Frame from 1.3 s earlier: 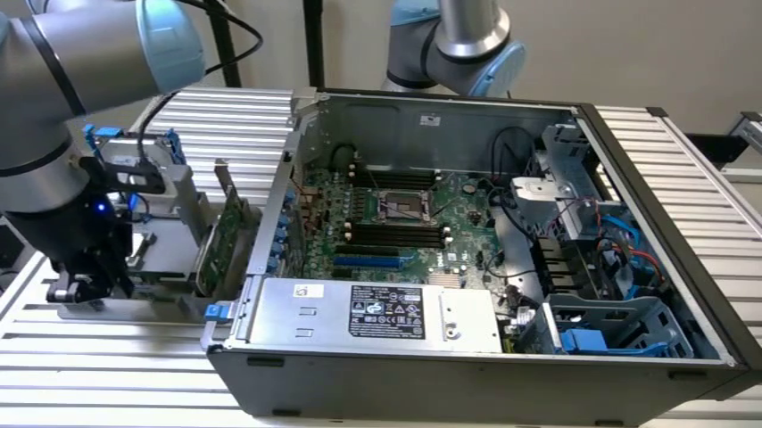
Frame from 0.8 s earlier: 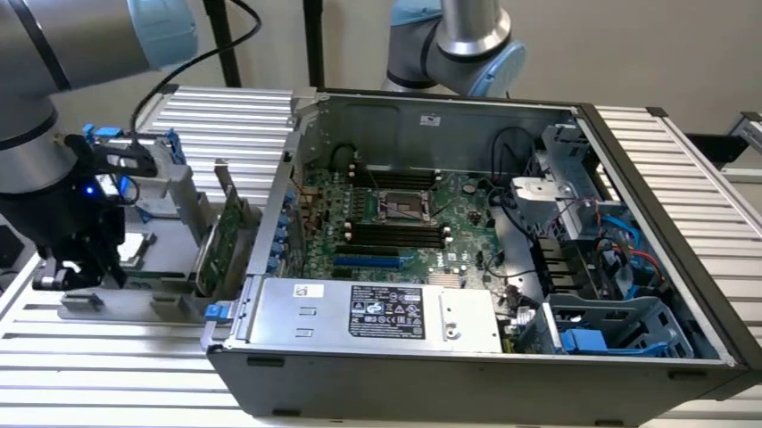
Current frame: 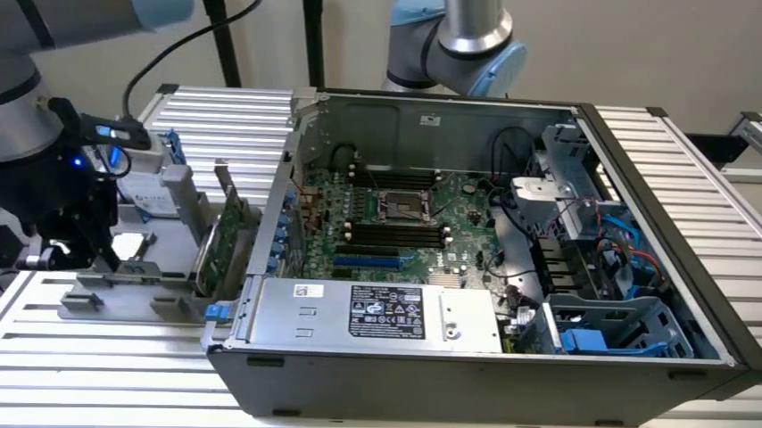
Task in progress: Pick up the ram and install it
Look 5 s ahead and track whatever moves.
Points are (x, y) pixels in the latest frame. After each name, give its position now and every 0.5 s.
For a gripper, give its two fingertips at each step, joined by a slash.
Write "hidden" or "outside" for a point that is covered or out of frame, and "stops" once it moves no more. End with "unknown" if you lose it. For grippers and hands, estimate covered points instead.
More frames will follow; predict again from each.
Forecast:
green RAM stick: (99, 267) (104, 257) (109, 247) (113, 237) (125, 228) (138, 218) (154, 209) (171, 202) (189, 194) (213, 193) (237, 192)
gripper: (106, 267)/(106, 267) (107, 257)/(107, 257) (112, 247)/(112, 247) (119, 237)/(119, 237) (130, 227)/(130, 227) (144, 216)/(144, 216) (159, 206)/(159, 206) (178, 198)/(178, 198) (200, 193)/(200, 193) (224, 190)/(224, 190) (248, 190)/(248, 190)

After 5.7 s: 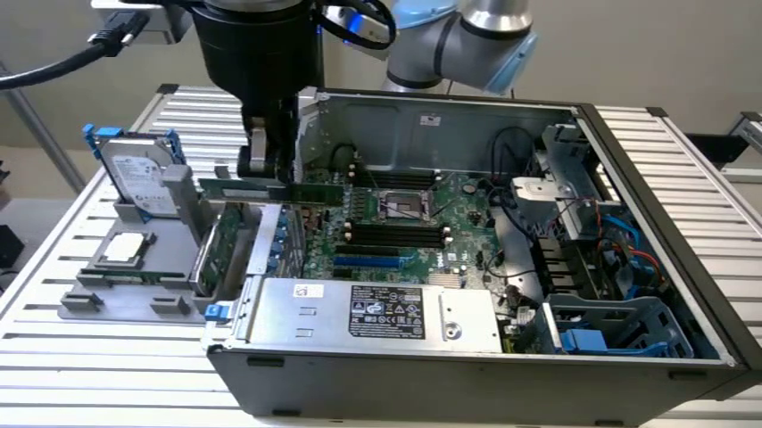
green RAM stick: (270, 191) (297, 190) (324, 189) (348, 187) (359, 180) (370, 174) (382, 171) (394, 170) stops
gripper: (282, 190)/(282, 190) (311, 191)/(311, 191) (336, 189)/(336, 189) (359, 186)/(359, 186) (371, 179)/(371, 179) (380, 172)/(380, 172) (390, 169)/(390, 169) (402, 170)/(402, 170) stops

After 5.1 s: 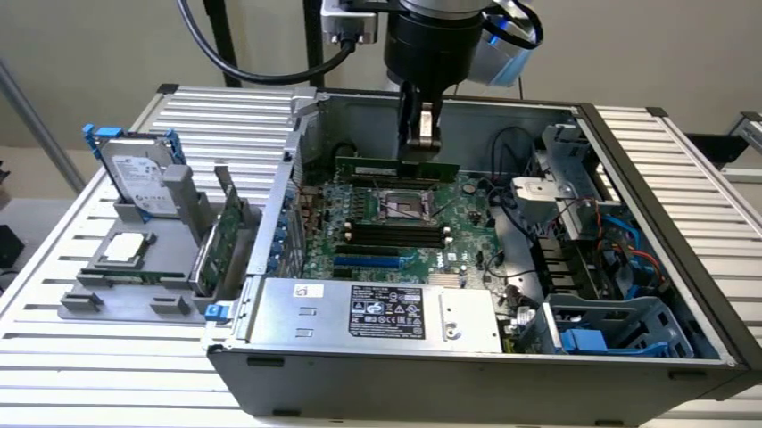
green RAM stick: (396, 170) (396, 171) (396, 172) (396, 172) (395, 173) (397, 177) (398, 183) (400, 188) (402, 194) (403, 199) (403, 203)
gripper: (405, 169)/(405, 169) (405, 169)/(405, 169) (404, 167)/(404, 167) (403, 166)/(403, 166) (402, 170)/(402, 170) (403, 175)/(403, 175) (406, 181)/(406, 181) (410, 188)/(410, 188) (411, 193)/(411, 193) (410, 198)/(410, 198) (409, 202)/(409, 202)

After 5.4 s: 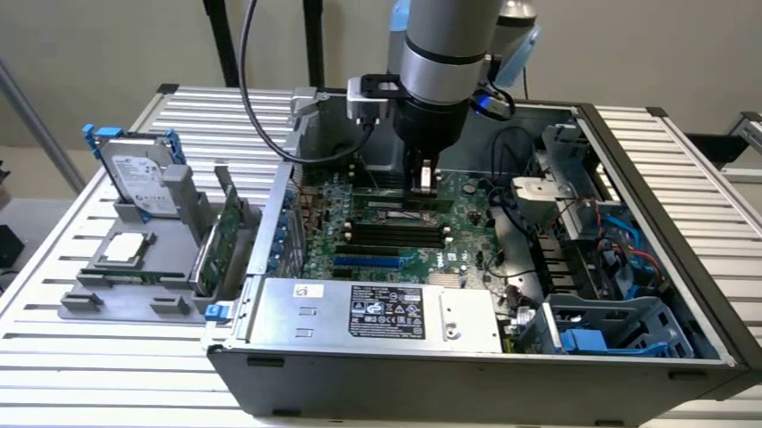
green RAM stick: (402, 206) (401, 210) (400, 215) (399, 220) (398, 223) (398, 226) stops
gripper: (408, 204)/(408, 204) (408, 208)/(408, 208) (407, 214)/(407, 214) (405, 218)/(405, 218) (405, 223)/(405, 223) (405, 227)/(405, 227) stops

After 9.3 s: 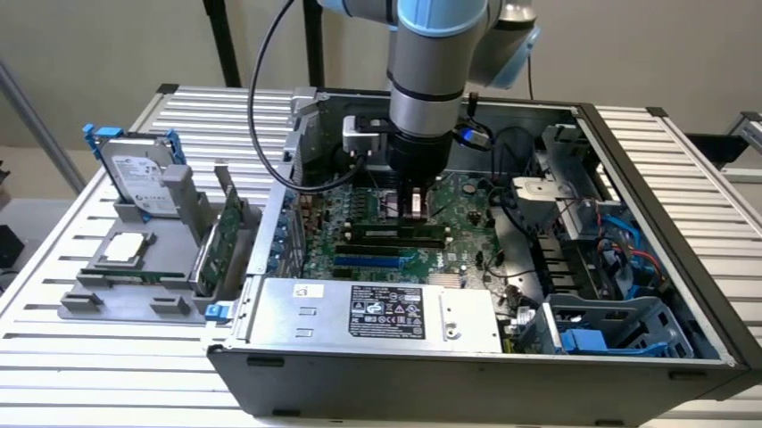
gripper: (403, 232)/(403, 232) (403, 232)/(403, 232) (403, 232)/(403, 232) (403, 233)/(403, 233) (403, 233)/(403, 233) (402, 207)/(407, 249) (403, 203)/(408, 246) (403, 200)/(407, 238) (403, 223)/(403, 223) stops

